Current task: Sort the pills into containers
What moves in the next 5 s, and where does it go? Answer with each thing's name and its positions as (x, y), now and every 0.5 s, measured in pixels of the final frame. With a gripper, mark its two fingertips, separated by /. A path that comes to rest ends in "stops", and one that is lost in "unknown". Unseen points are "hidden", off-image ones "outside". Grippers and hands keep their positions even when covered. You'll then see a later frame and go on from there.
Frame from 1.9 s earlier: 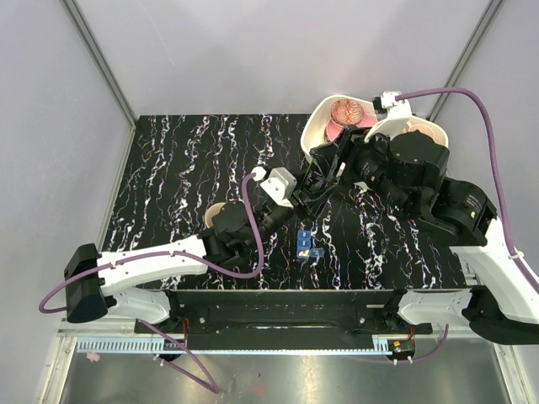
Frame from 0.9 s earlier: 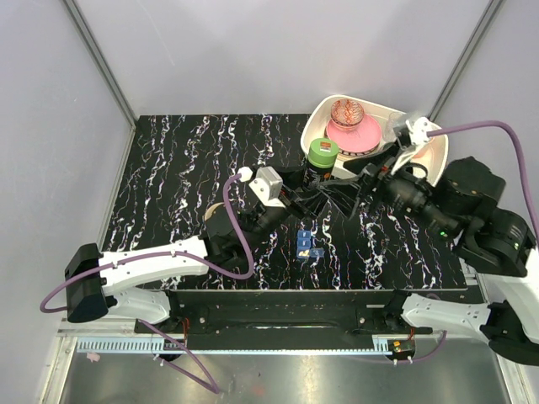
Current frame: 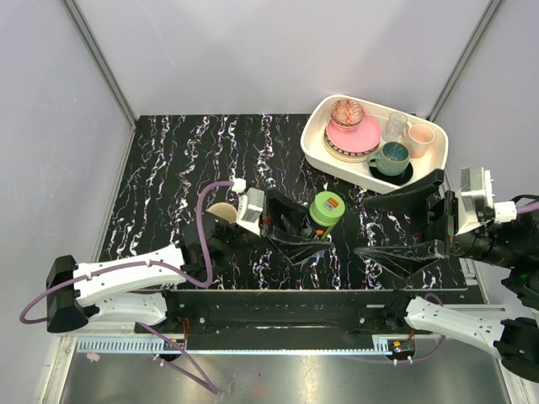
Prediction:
dark pill bottle with green cap: (322, 217) (326, 225) (327, 226) (326, 225) (317, 200) (303, 160) (294, 165) (310, 202) (324, 223) (322, 208) (321, 183)
robot's left gripper: (333, 219)/(334, 242) (336, 229)/(335, 253) (338, 232)/(336, 255) (337, 232)/(336, 256) (322, 202)/(331, 222) (300, 163)/(319, 172) (294, 165)/(313, 173) (320, 208)/(328, 229) (331, 229)/(334, 252) (329, 220)/(334, 242) (313, 172)/(330, 184)
robot's right gripper: (354, 244)/(360, 200) (326, 237)/(331, 200) (323, 234)/(325, 201) (318, 231)/(319, 206) (304, 195)/(315, 178) (296, 143)/(315, 139) (325, 147)/(355, 135) (332, 213)/(347, 174) (315, 228)/(325, 194) (314, 216)/(321, 197) (309, 156)/(328, 151)

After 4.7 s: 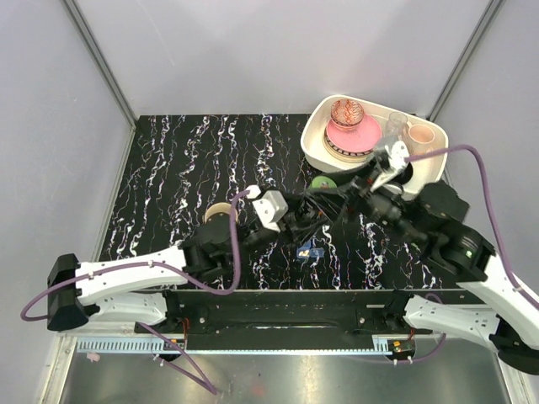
dark pill bottle with green cap: (318, 198) (323, 174) (322, 186) (320, 199) (317, 200) (311, 191) (306, 186) stops
robot's left gripper: (319, 199)/(330, 217) (317, 173)/(333, 185) (316, 182)/(330, 199) (321, 196)/(333, 214) (320, 198)/(332, 216) (283, 206)/(308, 229) (271, 222)/(294, 241) (269, 225)/(292, 243) (271, 227)/(295, 245) (265, 226)/(290, 241) (256, 228)/(281, 239)
robot's right gripper: (307, 187)/(319, 174) (313, 150)/(346, 142) (341, 171)/(369, 155) (310, 202)/(335, 184) (311, 204)/(326, 193) (307, 187)/(323, 180) (298, 183)/(313, 179) (303, 184)/(317, 182) (295, 188)/(318, 184) (305, 186)/(331, 184) (296, 230)/(320, 228)

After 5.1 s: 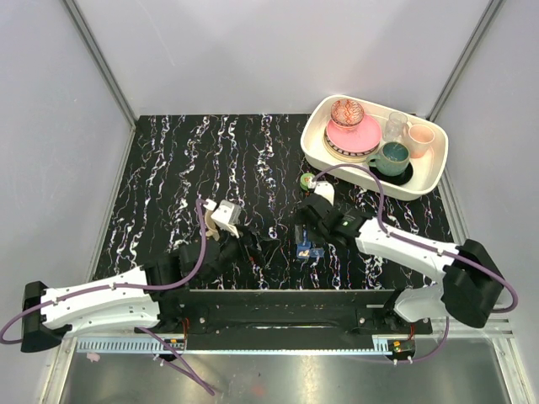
blue pill organizer: (307, 246) (307, 246) (307, 246) (307, 245) (309, 245) (310, 245) (310, 243) (308, 246) (302, 255) (296, 259) (296, 256)
robot's left gripper: (254, 229)/(279, 240) (253, 229)/(278, 240) (252, 230)/(277, 240) (250, 230)/(275, 240) (247, 231)/(272, 241) (243, 231)/(268, 240) (242, 232)/(266, 241) (246, 232)/(269, 238) (268, 239)/(284, 242) (281, 244)/(294, 247) (288, 250)/(295, 252)
robot's right gripper: (299, 234)/(323, 232) (297, 240)/(318, 238) (297, 238)/(316, 237) (295, 239)/(311, 237) (298, 242)/(311, 240) (302, 248)/(315, 244) (304, 246)/(315, 242) (300, 247)/(310, 240) (299, 264)/(307, 253) (294, 266)/(301, 253) (292, 265)/(299, 251)

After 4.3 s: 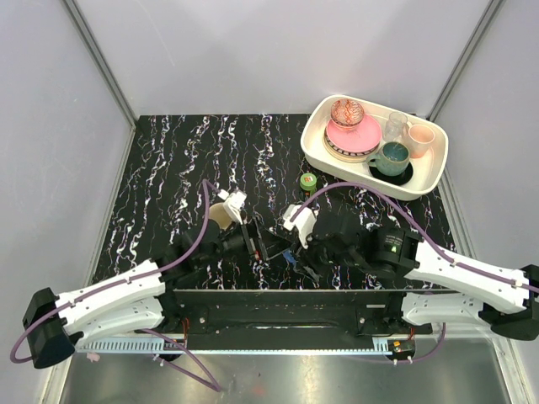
robot's left gripper: (278, 240)/(293, 243) (286, 248)/(295, 251) (291, 252)/(296, 253) (296, 254)/(299, 255) (298, 257)/(301, 258) (290, 248)/(293, 248) stops
robot's right gripper: (296, 267)/(303, 254) (292, 265)/(299, 252) (293, 265)/(299, 251) (296, 267)/(302, 253) (292, 269)/(302, 243) (350, 216)/(350, 216) (334, 224)/(334, 224) (320, 233)/(320, 233) (306, 245)/(306, 245) (303, 251)/(303, 251) (308, 252)/(308, 252)

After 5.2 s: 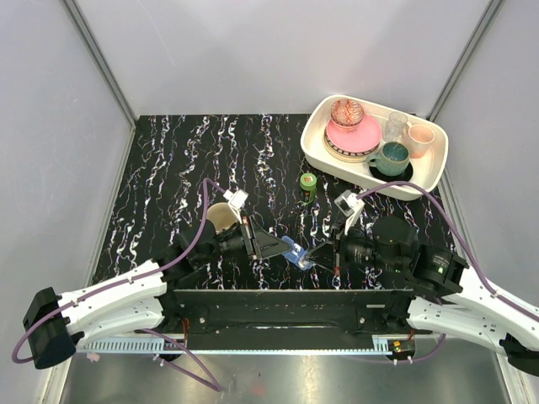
blue pill organizer: (296, 253) (296, 251) (297, 233) (297, 222) (297, 213) (297, 211) (297, 210) stops
robot's left gripper: (289, 245)/(292, 246) (290, 244)/(292, 244) (289, 229)/(291, 227) (289, 213)/(290, 211) (288, 210)/(289, 207) (289, 208)/(289, 206) (289, 207)/(289, 205) (289, 207)/(289, 204) (289, 206)/(289, 203) stops
robot's right gripper: (305, 256)/(305, 256) (302, 261)/(307, 257) (327, 237)/(338, 229) (311, 226)/(322, 221) (308, 217)/(317, 217) (306, 214)/(310, 214) (302, 215)/(307, 215) (303, 215)/(306, 215) (306, 216)/(307, 217) stops

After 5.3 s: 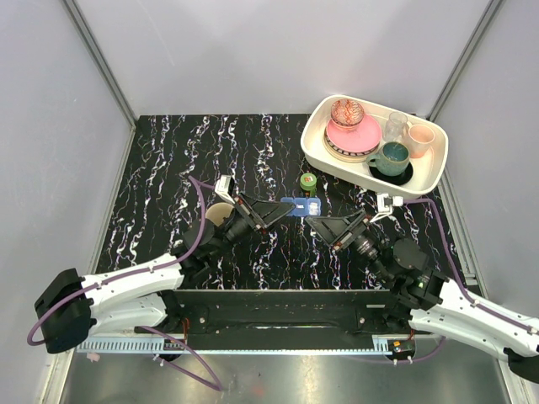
blue pill organizer: (301, 207) (301, 207) (301, 208) (302, 209) (303, 210) (303, 210) (305, 216) (309, 232) (312, 248) stops
robot's left gripper: (295, 207)/(294, 204) (295, 207)/(295, 204) (296, 208)/(295, 205) (297, 210)/(297, 207) (297, 209)/(296, 207) (298, 211)/(298, 208) (299, 211)/(298, 208) (304, 235)/(307, 235) (307, 247)/(313, 249) (306, 240)/(315, 244) (288, 240)/(308, 249)
robot's right gripper: (306, 217)/(310, 217) (313, 216)/(317, 216) (312, 214)/(316, 214) (311, 212)/(317, 211) (314, 210)/(315, 210) (313, 209)/(315, 209) (313, 210)/(317, 210) (357, 212)/(364, 210) (347, 226)/(360, 222) (349, 234)/(361, 230) (348, 236)/(360, 231)

